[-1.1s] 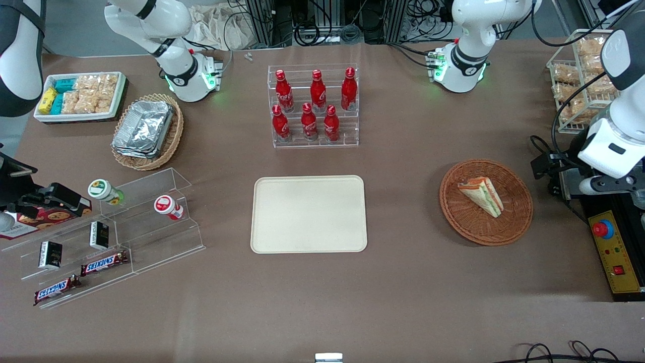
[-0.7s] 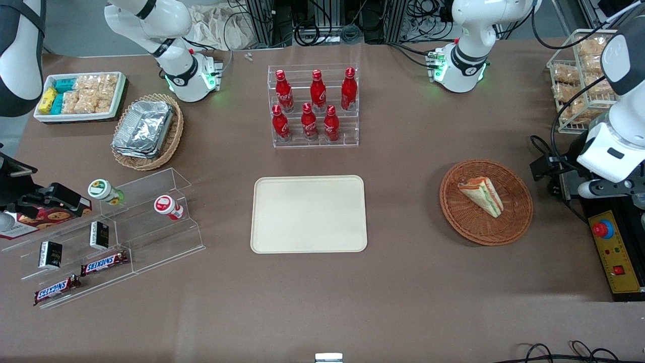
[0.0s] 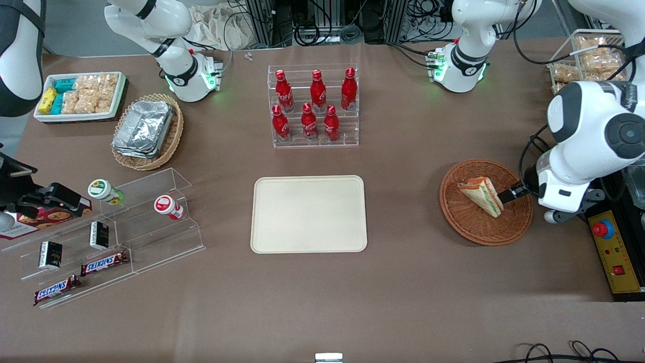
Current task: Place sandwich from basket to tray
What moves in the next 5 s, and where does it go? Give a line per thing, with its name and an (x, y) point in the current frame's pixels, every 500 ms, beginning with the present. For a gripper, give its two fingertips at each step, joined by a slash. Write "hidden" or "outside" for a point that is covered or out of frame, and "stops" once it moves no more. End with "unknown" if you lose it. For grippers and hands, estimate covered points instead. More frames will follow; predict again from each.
triangular sandwich: (483, 195) (483, 195) (483, 195) (483, 195) (483, 195) (483, 195) (499, 187) (522, 175) (477, 185) (393, 206) (356, 215)
gripper: (503, 199)/(529, 184) (489, 199)/(509, 179) (482, 197)/(500, 178) (478, 197)/(496, 178) (474, 196)/(491, 178) (477, 192)/(484, 185) (490, 184)/(494, 180) (530, 163)/(536, 160) (464, 160)/(470, 158) (387, 187)/(393, 187) (349, 203)/(354, 202)

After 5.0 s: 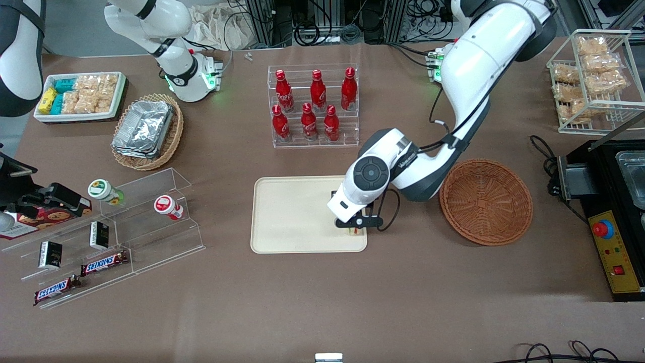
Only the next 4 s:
gripper: (349, 201)/(354, 201) (352, 209)/(357, 209) (348, 209)/(357, 209) (344, 218)/(371, 217) (399, 224)/(432, 219) (439, 185)/(475, 175) (455, 180)/(491, 170) (491, 172)/(528, 163) (521, 170)/(559, 162)

